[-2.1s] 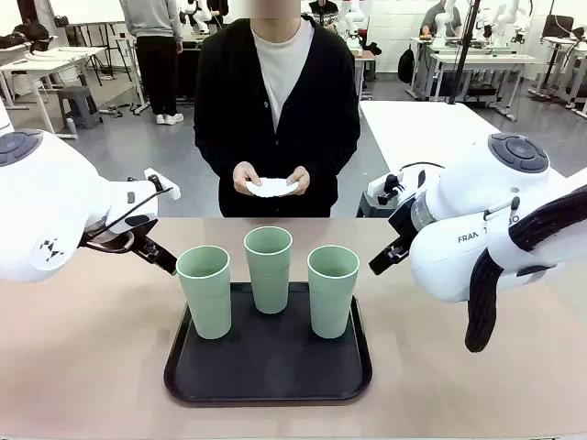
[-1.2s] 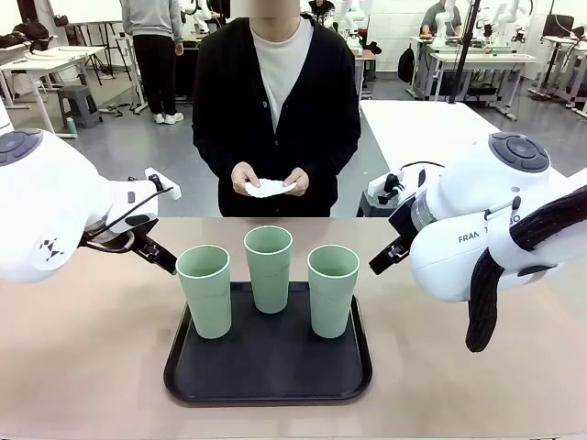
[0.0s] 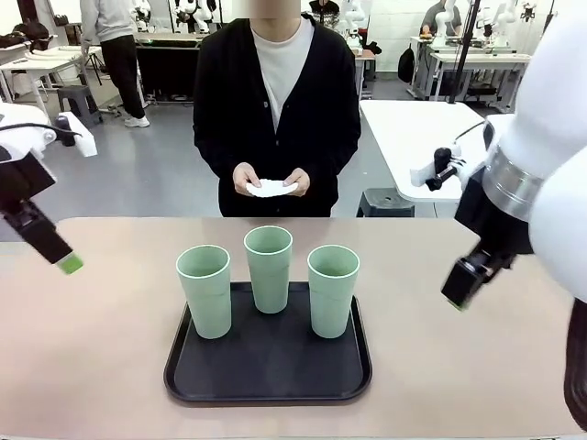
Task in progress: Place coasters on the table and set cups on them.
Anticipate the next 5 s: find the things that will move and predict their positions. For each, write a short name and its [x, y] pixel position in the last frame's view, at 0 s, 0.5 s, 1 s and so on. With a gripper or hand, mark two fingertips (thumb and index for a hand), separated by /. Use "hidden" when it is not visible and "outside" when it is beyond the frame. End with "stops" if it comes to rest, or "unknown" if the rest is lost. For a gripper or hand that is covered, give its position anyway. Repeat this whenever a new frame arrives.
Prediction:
white scalloped coaster: [264, 189] [263, 189] [262, 189] [262, 190] [263, 189] [264, 189] [218, 203] [131, 248] [114, 258] stops
white scalloped coaster: [272, 188] [271, 187] [271, 187] [272, 188] [274, 188] [276, 188] [279, 187] [286, 185] [280, 186] [272, 188] [264, 189]
white scalloped coaster: [282, 187] [280, 187] [280, 187] [281, 188] [282, 188] [282, 188] [286, 187] [291, 185] [285, 186] [276, 188] [267, 189]
hand on the left: [260, 186]/[256, 194] [257, 186]/[254, 193] [256, 186]/[253, 194] [255, 186]/[253, 194] [253, 187]/[252, 194] [251, 187]/[251, 194] [204, 200]/[212, 205] [125, 240]/[140, 236] [148, 232]/[160, 229] [196, 212]/[204, 213] [244, 193]/[247, 198]
hand on the right: [284, 184]/[288, 193] [280, 182]/[287, 192] [279, 183]/[286, 193] [280, 184]/[286, 193] [281, 185]/[285, 193] [281, 185]/[284, 193] [285, 185]/[286, 192] [291, 184]/[291, 191] [285, 185]/[286, 192] [276, 187]/[278, 194] [267, 188]/[270, 196]
robot's left gripper: [71, 268]/[48, 237] [69, 267]/[42, 241] [56, 191]/[49, 212] outside outside outside outside outside outside outside [19, 187]/[2, 183]
robot's right gripper: [502, 267]/[458, 303] [507, 268]/[462, 305] [532, 220]/[513, 212] outside outside outside stops

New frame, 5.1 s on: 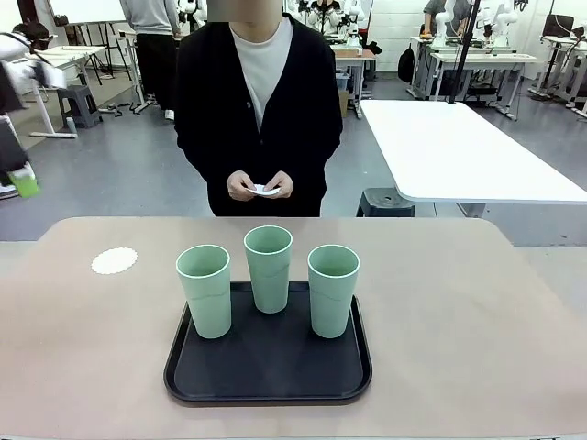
white scalloped coaster: [262, 190] [270, 190] [277, 191] [281, 190] [279, 187] stops
white scalloped coaster: [265, 190] [273, 191] [281, 192] [285, 191] [283, 187] stops
hand on the left: [254, 189]/[256, 194] [261, 190]/[263, 195] [268, 190]/[270, 196] [272, 189]/[273, 195] [271, 185]/[271, 192] [269, 183]/[273, 190] stops
hand on the right: [265, 189]/[269, 196] [274, 190]/[278, 197] [283, 190]/[286, 198] [288, 189]/[291, 196] [287, 185]/[289, 192] stops
robot's left gripper: [36, 200]/[23, 187] [88, 251]/[85, 223] [94, 271]/[96, 246] [96, 268]/[105, 240] [105, 252]/[128, 215] [121, 276]/[146, 245] [141, 277]/[162, 249] [139, 277]/[160, 249] [143, 287]/[165, 257] [153, 300]/[175, 265] [170, 301]/[189, 268]

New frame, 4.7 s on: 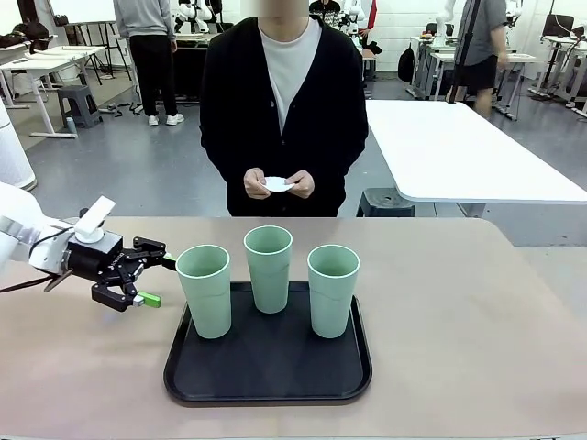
light green cup: [206, 291] [206, 291] [206, 291] [206, 291] [207, 291] [207, 292] [203, 284] [178, 244] [165, 223] [151, 203] [96, 158]
robot's left gripper: [160, 304]/[181, 269] [175, 303]/[194, 270] [182, 307]/[202, 275] [188, 311]/[209, 279] [197, 316]/[219, 285] [212, 312]/[223, 297] [205, 317]/[225, 289] [173, 264]/[196, 235] [151, 229]/[176, 200] [151, 232]/[176, 202] [89, 175]/[101, 152]

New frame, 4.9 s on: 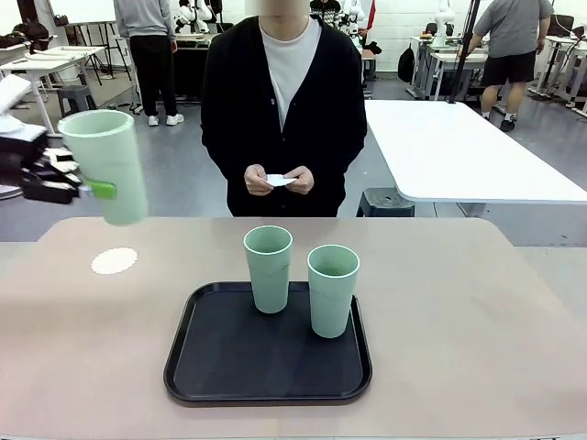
light green cup: [108, 165] [47, 128] [49, 130] [61, 138] [58, 171] [73, 192] [85, 210] [91, 218] [96, 225] [99, 230] [100, 231]
robot's left gripper: [107, 186]/[122, 162] [59, 151]/[67, 131] [60, 151]/[68, 133] [72, 157]/[82, 144] [66, 187]/[77, 173] [80, 217]/[92, 202] [92, 228]/[103, 213] [102, 238]/[112, 220] [103, 242]/[113, 224] [103, 246]/[114, 229] [102, 249]/[114, 229]

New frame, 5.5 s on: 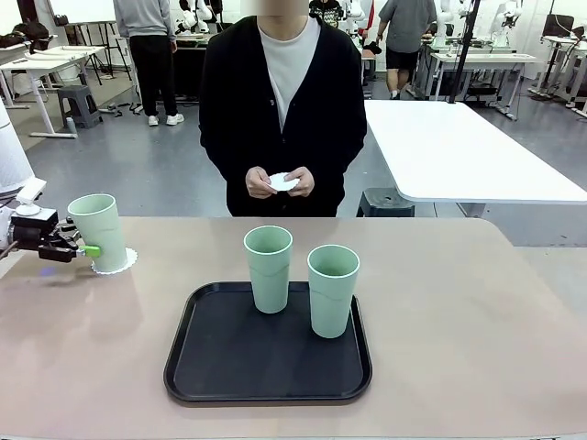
robot's left gripper: [100, 253]/[113, 232] [96, 253]/[110, 233] [91, 250]/[105, 230] [72, 247]/[86, 228] [13, 194]/[16, 170] [8, 211]/outside [41, 240]/[27, 220] [32, 236]/[19, 215] [1, 203]/outside outside outside

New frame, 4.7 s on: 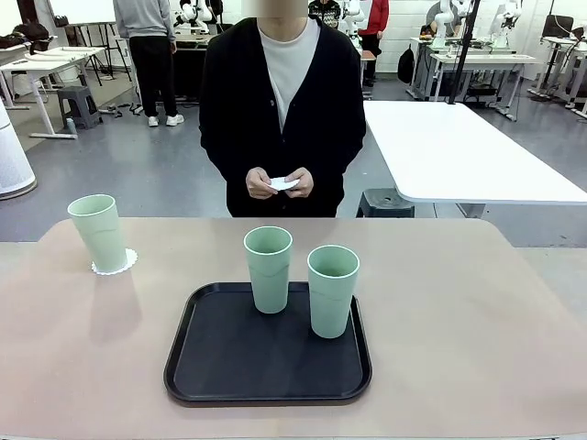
white scalloped coaster: [282, 184] [281, 182] [276, 192] [275, 226] [274, 247] stops
white scalloped coaster: [284, 184] [284, 181] [293, 181] [293, 178] [287, 177] [273, 181] [266, 184] [267, 184] [275, 184] [283, 183] [285, 184]
hand on the left: [270, 183]/[277, 192] [269, 181]/[276, 190] [264, 192]/[271, 198] [262, 218]/[262, 226] [260, 223]/[258, 232] [257, 197]/[261, 204] [256, 181]/[263, 188] [258, 183]/[263, 190] [267, 184]/[272, 190] [274, 182]/[281, 189] [276, 184]/[282, 191]
hand on the right: [285, 180]/[288, 190] [292, 179]/[288, 188] [299, 178]/[297, 186] [298, 176]/[295, 182] [291, 176]/[289, 181] [277, 179]/[275, 185] [268, 182]/[266, 188] [269, 183]/[267, 189] [278, 183]/[275, 190] [287, 181]/[285, 188] [288, 183]/[286, 190]
robot's left gripper: outside outside outside outside outside outside outside outside outside [104, 226]/[106, 200] [143, 255]/[152, 224]

